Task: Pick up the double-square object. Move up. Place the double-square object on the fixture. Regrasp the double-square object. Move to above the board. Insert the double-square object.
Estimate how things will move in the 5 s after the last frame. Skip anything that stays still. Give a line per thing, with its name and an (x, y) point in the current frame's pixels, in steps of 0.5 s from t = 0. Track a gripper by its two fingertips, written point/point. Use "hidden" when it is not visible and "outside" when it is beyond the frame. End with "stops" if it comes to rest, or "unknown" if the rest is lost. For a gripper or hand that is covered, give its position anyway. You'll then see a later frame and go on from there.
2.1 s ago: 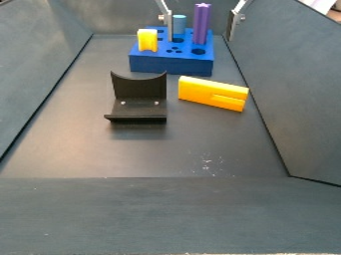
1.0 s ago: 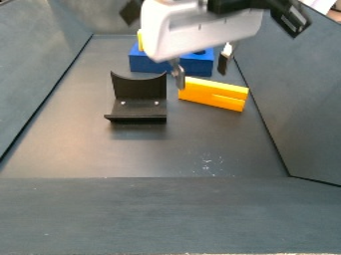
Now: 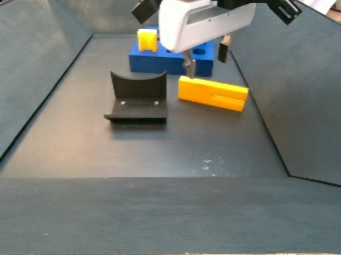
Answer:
yellow double-square object: (213, 94) (213, 94) (213, 94) (213, 94) (213, 94) (213, 94) (212, 94) (215, 94) (213, 96) (217, 77) (220, 63)
gripper: (193, 76)/(220, 62) (196, 92)/(213, 74) (196, 102)/(210, 83) (181, 108)/(196, 89) (180, 100)/(196, 81) (183, 88)/(198, 71) (190, 87)/(197, 79) (193, 86)/(200, 78) (190, 87)/(197, 80) (192, 69)/(199, 62) (193, 55)/(201, 48)

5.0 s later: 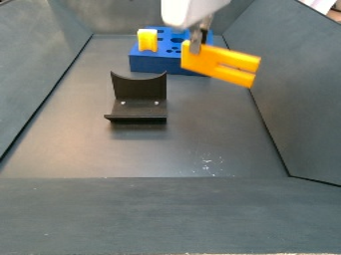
yellow double-square object: (220, 63) (214, 46) (200, 36) (173, 35) (148, 36) (135, 44) (140, 43) (142, 40) (143, 45) (141, 63) (139, 74)
gripper: (193, 55)/(201, 48) (195, 29)/(204, 23) (172, 18)/(188, 15) (152, 13)/(172, 14) (137, 12)/(158, 15) (127, 20)/(147, 21) (129, 19)/(148, 19) (131, 16)/(150, 15) (131, 15)/(150, 14) (132, 43)/(149, 43) (131, 52)/(148, 52)

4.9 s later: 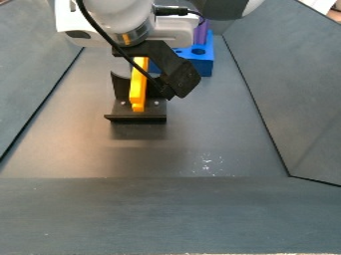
gripper: (131, 52)/(148, 52) (131, 52)/(148, 52) (116, 37)/(157, 37) (110, 0)/(156, 1) outside outside outside outside outside outside outside

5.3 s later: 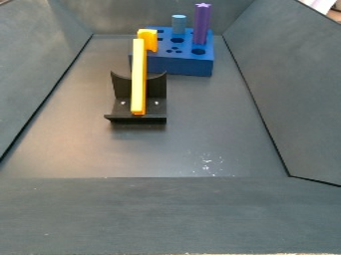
yellow double-square object: (139, 76) (139, 76) (138, 76) (136, 61) (134, 36) (138, 14) (142, 1) hidden hidden hidden hidden
gripper: outside (116, 31)/(158, 28) (119, 59)/(157, 57) (130, 55)/(147, 55) (130, 19)/(148, 20) outside outside outside outside stops

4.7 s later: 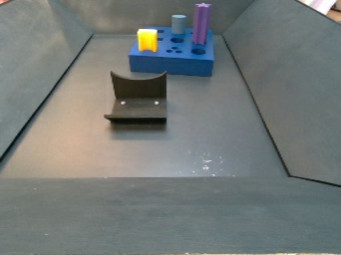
yellow double-square object: hidden hidden hidden hidden hidden hidden hidden hidden (153, 2) (150, 5) (153, 10)

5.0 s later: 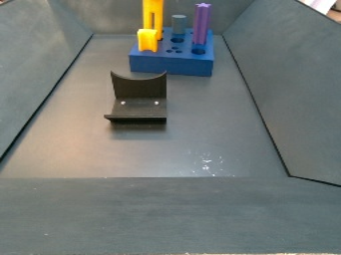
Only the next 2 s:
yellow double-square object: (153, 10) (152, 11) (159, 17) (157, 24) (153, 29)
gripper: outside outside outside/(161, 3) (161, 13)/(158, 17) (156, 15)/(153, 19)

